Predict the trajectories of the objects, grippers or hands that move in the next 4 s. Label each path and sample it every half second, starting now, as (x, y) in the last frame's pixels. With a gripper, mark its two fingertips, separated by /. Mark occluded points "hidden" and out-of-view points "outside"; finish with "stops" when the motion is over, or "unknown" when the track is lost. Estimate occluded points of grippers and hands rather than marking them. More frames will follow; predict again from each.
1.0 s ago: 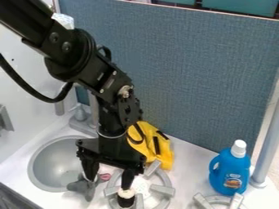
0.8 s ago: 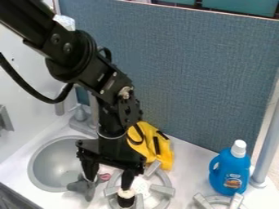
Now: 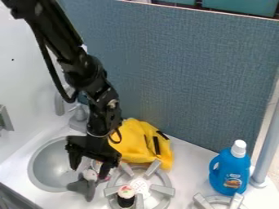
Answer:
gray plush mouse: (88, 182) (87, 183) (86, 185) (129, 194) (172, 202) hidden hidden hidden hidden
black robot gripper: (74, 170)/(102, 179) (73, 176)/(99, 185) (75, 184)/(96, 191) (119, 192)/(141, 199) (162, 200)/(186, 207) outside outside outside outside

